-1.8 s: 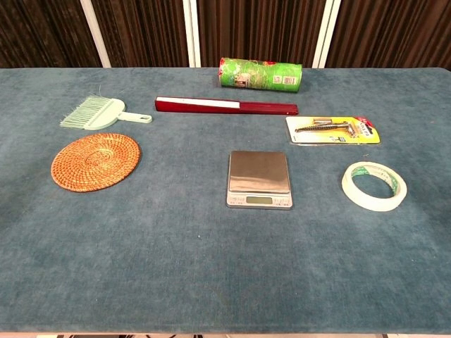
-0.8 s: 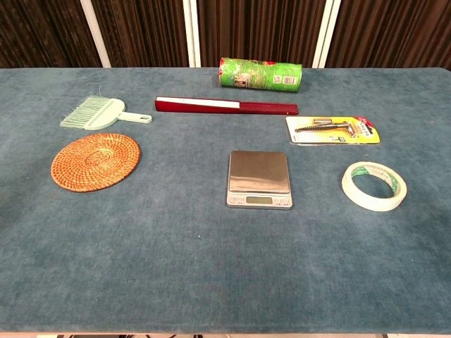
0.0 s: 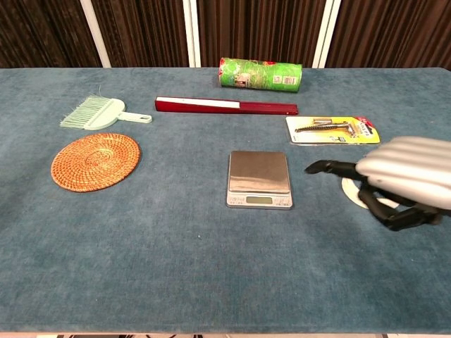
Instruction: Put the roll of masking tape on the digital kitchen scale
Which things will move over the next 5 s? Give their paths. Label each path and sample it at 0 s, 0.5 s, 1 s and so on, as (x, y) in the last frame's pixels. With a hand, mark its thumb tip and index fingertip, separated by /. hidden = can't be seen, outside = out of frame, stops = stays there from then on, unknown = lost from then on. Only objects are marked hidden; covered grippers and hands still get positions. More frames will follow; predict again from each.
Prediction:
silver robot hand with black fingers: (364, 190)/(307, 171) (311, 197)/(261, 182) (282, 200)/(237, 186) (270, 207)/(230, 193) (271, 208)/(232, 196) (269, 210)/(231, 197) (268, 211)/(230, 198) stops

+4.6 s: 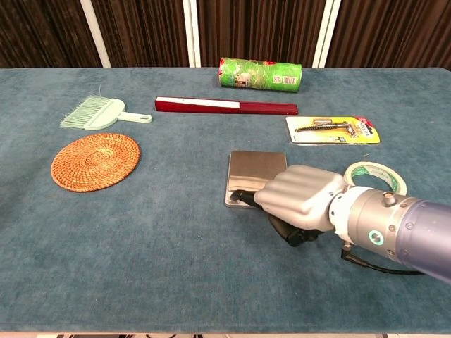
roll of white masking tape: (374, 186) (374, 186) (374, 186) (374, 186) (374, 186) (374, 186) (374, 186) (374, 186) (376, 185) (357, 167) (296, 157)
silver robot hand with black fingers: (272, 214)/(233, 199) (270, 214)/(232, 200) (267, 199)/(231, 186) (277, 175)/(239, 139) (335, 181)/(293, 131) (372, 198)/(332, 149) (378, 206)/(339, 158) (378, 209)/(340, 161) (381, 208)/(344, 165) (363, 189)/(327, 150) (303, 179)/(268, 141)

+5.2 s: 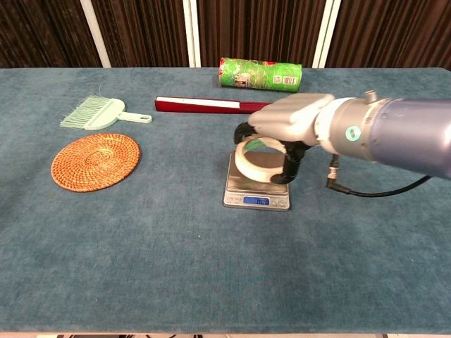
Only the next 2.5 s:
roll of white masking tape: (264, 158) (255, 162) stops
silver robot hand with black fingers: (272, 180)/(237, 142) (259, 182)/(227, 146) (261, 181)/(229, 145) (261, 180)/(227, 142) (343, 124)/(302, 70) outside

